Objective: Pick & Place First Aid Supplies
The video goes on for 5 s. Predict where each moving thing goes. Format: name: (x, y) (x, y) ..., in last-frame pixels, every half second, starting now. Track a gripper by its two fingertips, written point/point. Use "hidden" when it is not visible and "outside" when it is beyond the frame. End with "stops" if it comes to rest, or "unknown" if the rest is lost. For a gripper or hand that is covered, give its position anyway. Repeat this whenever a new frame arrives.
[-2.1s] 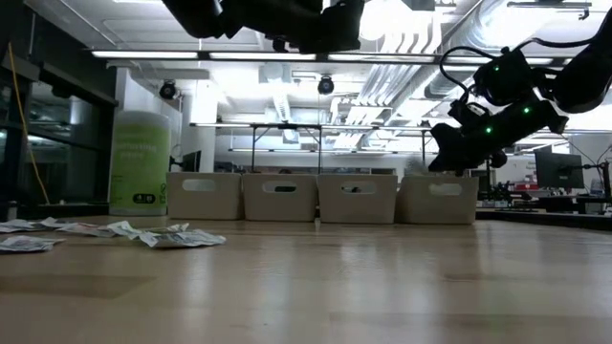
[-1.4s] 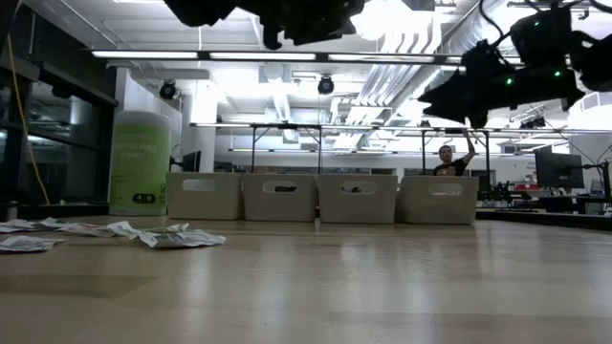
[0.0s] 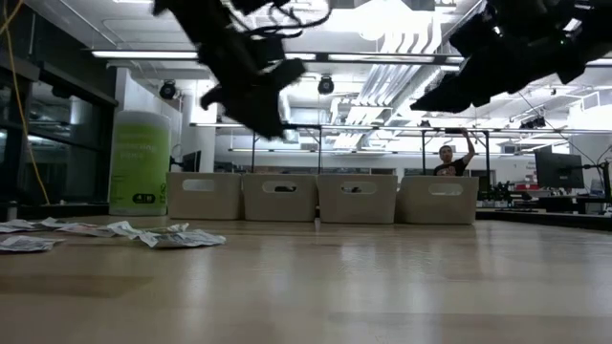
white first aid packet: (63, 224) (63, 224) (64, 224) (68, 224) (72, 224) (78, 220) (93, 204) (108, 189) (186, 162) (280, 133) (346, 125)
white first aid packet: (19, 226) (19, 226) (19, 226) (19, 226) (19, 226) (20, 226) (26, 226) (32, 226) stops
robot's left gripper: (271, 135)/(282, 134) (168, 158)/(174, 160) (89, 167)/(84, 173) (64, 200)/(51, 207) (73, 208)/(58, 213) (61, 233)/(48, 239) (61, 237)/(58, 239) (113, 195)/(113, 196) (209, 140)/(209, 140) (290, 117)/(290, 117) (346, 110)/(346, 110)
robot's right gripper: (418, 99)/(409, 105) (417, 119)/(407, 126) (419, 98)/(413, 112) (440, 87)/(430, 110) (440, 110)/(432, 130) (451, 111)/(438, 132) (481, 96)/(458, 120) (474, 90)/(458, 115) (452, 90)/(447, 110) (444, 92)/(443, 106) (438, 92)/(444, 102)

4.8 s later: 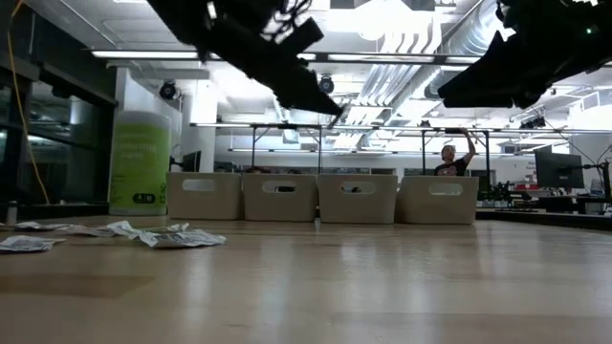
white first aid packet: (337, 116) (361, 140) (350, 152) hidden hidden hidden hidden hidden hidden hidden hidden
robot's left gripper: (337, 111)/(337, 111) (359, 126)/(359, 126) (351, 142)/(351, 142) (346, 147)/(349, 145) (337, 129)/(345, 123) (263, 120)/(269, 121) (194, 119)/(200, 121) (69, 165)/(61, 164) (46, 177)/(26, 177) (49, 188)/(14, 194) (51, 213)/(26, 222)
robot's right gripper: (439, 93)/(444, 102) (438, 91)/(444, 103) (439, 91)/(443, 103) (431, 70)/(437, 82) (425, 88)/(432, 96) (426, 96)/(432, 104) (427, 96)/(431, 105) (427, 96)/(432, 106) (425, 90)/(430, 101) stops

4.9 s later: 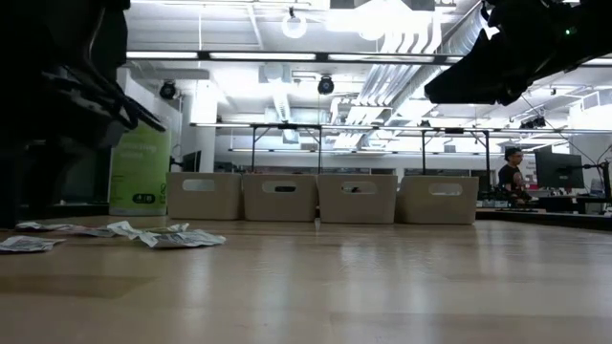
white first aid packet: (33, 226) (33, 226) (46, 215) (120, 179) (194, 143) (252, 125) (286, 133) (321, 141) (344, 153) (349, 162) hidden
robot's left gripper: (43, 211)/(13, 220) (32, 238)/(13, 245) (22, 238)/(21, 239) (105, 183)/(105, 183) (196, 142)/(196, 142) (266, 102)/(266, 102) (325, 97)/(325, 97) (334, 120)/(334, 120) (348, 147)/(348, 147) (347, 152)/(354, 146) (307, 134)/(311, 129)
robot's right gripper: (424, 89)/(429, 98) (423, 84)/(427, 93) (424, 87)/(428, 96) (423, 71)/(437, 79) (427, 75)/(434, 89) (429, 76)/(433, 91) (429, 80)/(441, 90) stops

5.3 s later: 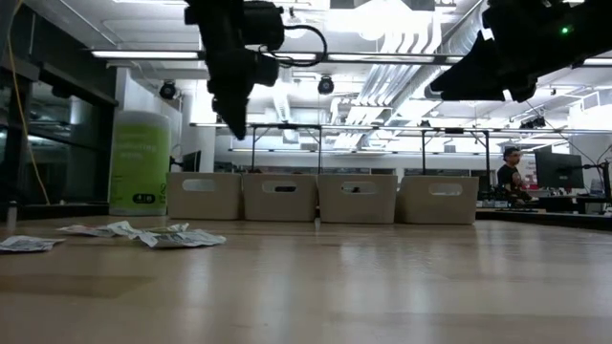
long wrapped bandage: (149, 229) (149, 229) (149, 229) (149, 229) (149, 229) (144, 230) (141, 230) (158, 218) (185, 197) (296, 134) (352, 66)
robot's left gripper: (240, 137)/(241, 134) (189, 165)/(187, 164) (176, 202)/(175, 205) (175, 207)/(171, 209) (178, 207)/(174, 209) (172, 222)/(166, 225) (158, 243)/(152, 247) (157, 245)/(156, 245) (213, 197)/(213, 197) (320, 126)/(320, 126) (365, 31)/(365, 31)
robot's right gripper: (430, 87)/(440, 96) (432, 90)/(438, 100) (435, 93)/(438, 103) (435, 93)/(438, 103) (435, 95)/(439, 105) (435, 95)/(438, 105) (436, 96)/(439, 105) (436, 96)/(439, 105) (436, 97)/(439, 106) (435, 97)/(439, 105) (415, 56)/(421, 72)

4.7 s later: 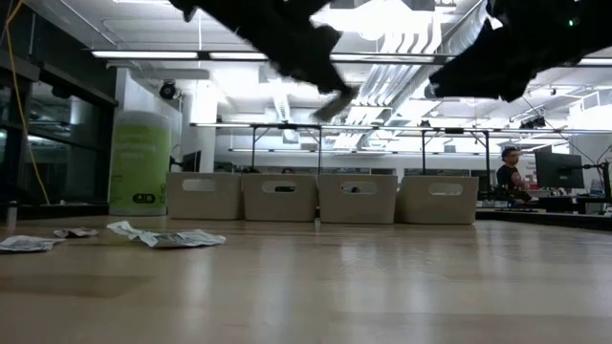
long wrapped bandage: (335, 105) (364, 40) (365, 42) (366, 44) (372, 54) (398, 95) (420, 127) hidden hidden hidden hidden
robot's left gripper: (343, 91)/(343, 91) (367, 24)/(367, 24) (367, 24)/(367, 24) (367, 24)/(367, 24) (359, 30)/(364, 30) (321, 47)/(338, 54) (309, 76)/(323, 82) (264, 130)/(277, 130) (257, 138)/(270, 137) (238, 164)/(244, 164) (154, 200)/(155, 204)
robot's right gripper: (430, 82)/(434, 94) (394, 42)/(400, 61) (356, 37)/(361, 59) (347, 55)/(351, 65) (350, 73)/(350, 73) (383, 110)/(383, 110) (420, 152)/(420, 152) (431, 178)/(431, 178) (430, 178)/(433, 179) (418, 138)/(426, 144) (416, 115)/(419, 126)

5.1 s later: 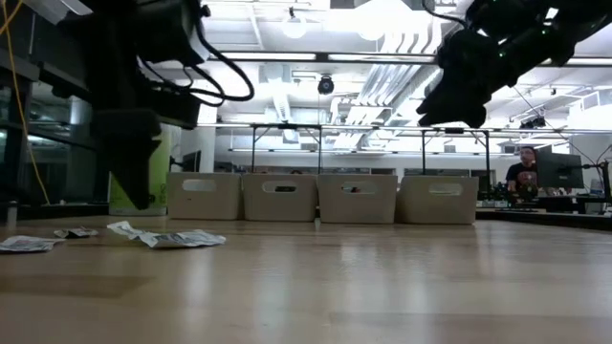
small white and red packet: (76, 232) (76, 232) (76, 232) (76, 232) (76, 233) (79, 231) (97, 221) (115, 211) (167, 192) (240, 144) (274, 137)
robot's left gripper: (143, 200)/(144, 204) (98, 199)/(95, 201) (89, 202)/(86, 206) (90, 205)/(88, 209) (79, 222)/(76, 228) (63, 242)/(59, 248) (63, 244)/(62, 246) (78, 230)/(78, 230) (175, 176)/(175, 176) (243, 124)/(243, 124) (274, 125)/(274, 125)
robot's right gripper: (415, 113)/(417, 124) (416, 103)/(417, 113) (424, 88)/(424, 99) (428, 84)/(426, 96) (427, 81)/(425, 94) (426, 80)/(424, 93) (429, 77)/(426, 91) (429, 77)/(426, 91) (429, 78)/(425, 92) stops

